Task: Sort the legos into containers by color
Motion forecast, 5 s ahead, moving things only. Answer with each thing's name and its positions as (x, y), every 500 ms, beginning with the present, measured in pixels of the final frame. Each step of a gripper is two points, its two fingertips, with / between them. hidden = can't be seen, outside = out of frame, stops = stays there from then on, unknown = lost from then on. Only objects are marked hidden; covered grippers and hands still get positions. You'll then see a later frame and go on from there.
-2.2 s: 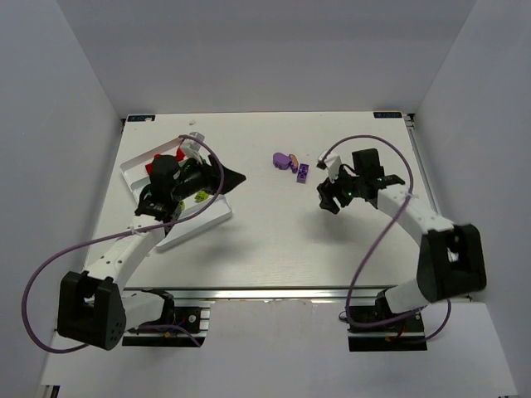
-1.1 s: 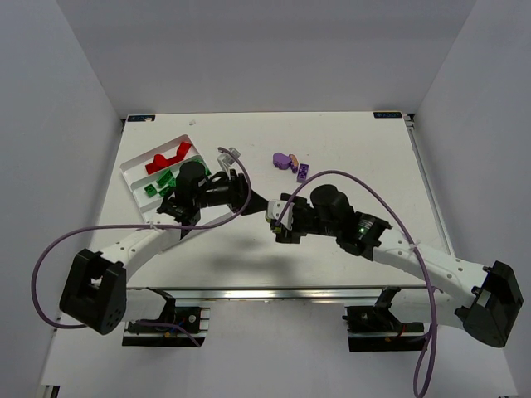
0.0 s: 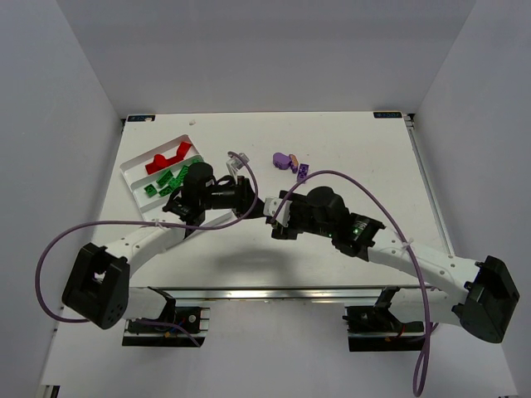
lime green lego brick: hidden hidden (228, 176) hidden (189, 201) stops
robot's left gripper: (271, 210)/(274, 212) (268, 206)/(271, 208) (231, 179)/(237, 179) (184, 189)/(193, 187) (176, 198)/(193, 195) (159, 176)/(186, 169) (148, 164)/(175, 155) (151, 163)/(179, 155) (154, 163)/(181, 155) stops
robot's right gripper: (271, 224)/(276, 201) (270, 221)/(276, 199) (273, 227)/(278, 205) (273, 228)/(278, 206) (273, 228)/(277, 206) (242, 211)/(248, 190) (196, 194)/(208, 182) (198, 193)/(211, 182) (208, 192)/(224, 179) (205, 185)/(220, 172) (218, 214)/(230, 198)

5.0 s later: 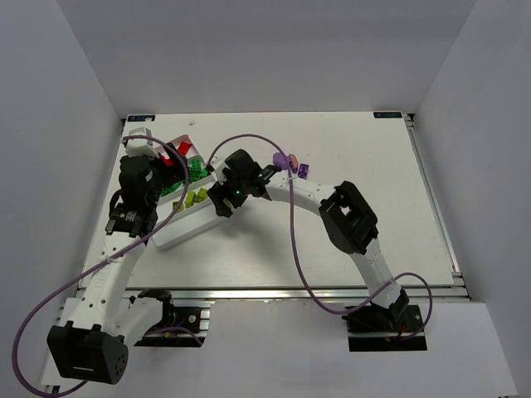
long lime green lego brick: (226, 205) (224, 206) (216, 197) (205, 181) hidden (209, 187) stops
rectangular purple lego brick: (303, 172) (303, 172) (303, 172) (303, 172) (303, 172) (303, 172) (303, 172) hidden hidden hidden (252, 182)
robot's right gripper: (218, 213)/(230, 198) (221, 208)/(227, 202) (221, 206)/(225, 201) (208, 184)/(212, 179) (207, 183)/(211, 177) (208, 194)/(222, 176) (276, 153)/(290, 141) (284, 167)/(301, 156) (297, 175)/(315, 168) (303, 175)/(311, 172) (260, 184)/(265, 177)

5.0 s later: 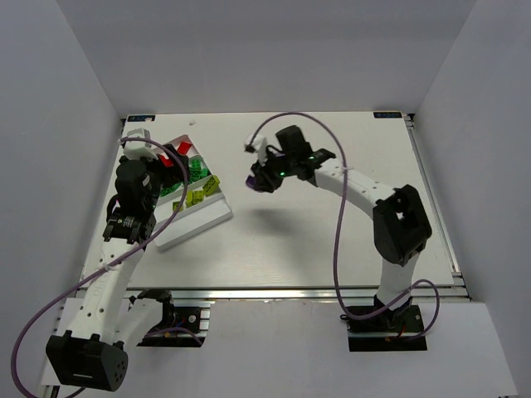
rectangular purple lego brick: (252, 182) (220, 193) (212, 205) (216, 209) stops
purple and orange lego piece: hidden (294, 163) (294, 163) (294, 163) (294, 163) (294, 163) (294, 164) (256, 173) (220, 189) (201, 208) (196, 221)
robot's right gripper: (254, 188)/(257, 181) (214, 210)/(215, 202) (211, 205)/(212, 195) (232, 196)/(238, 184) (278, 161)/(295, 148) (289, 167)/(303, 157) (290, 165)/(294, 162) (265, 169)/(268, 164) (217, 194)/(219, 190) (198, 213)/(201, 204) (221, 204)/(226, 194)

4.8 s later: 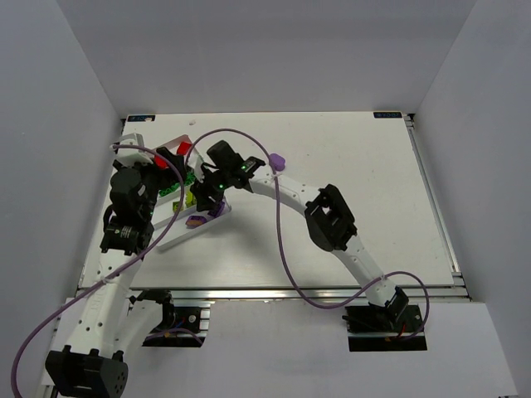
rounded purple lego piece: (277, 162) hidden hidden hidden hidden hidden hidden hidden hidden hidden (192, 216)
robot's left gripper: (153, 161)/(181, 155) (203, 163)/(219, 161) (263, 158)/(286, 159) (263, 165)/(286, 170) (266, 161)/(286, 166) (268, 164)/(282, 167) (253, 157)/(269, 158) (186, 188)/(201, 183) (182, 211)/(196, 204) (182, 217)/(197, 210) (178, 221)/(201, 209)
robot's right gripper: (198, 209)/(202, 198) (297, 171)/(316, 153) (309, 204)/(319, 187) stops

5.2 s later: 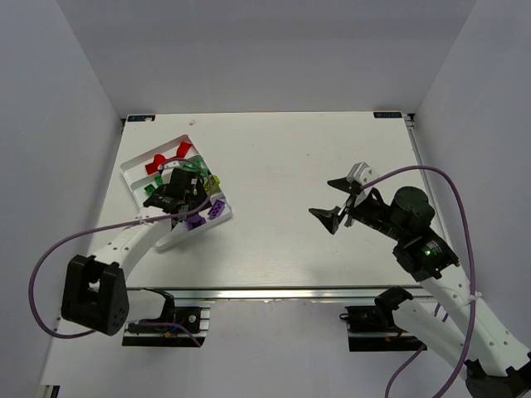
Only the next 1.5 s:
robot's left gripper: (178, 214)/(203, 203) (225, 171)/(245, 173) (216, 159)/(237, 170) (215, 160)/(237, 171)
robot's right gripper: (309, 207)/(326, 183) (305, 199)/(326, 182) (316, 185)/(341, 171) (319, 183)/(344, 169)

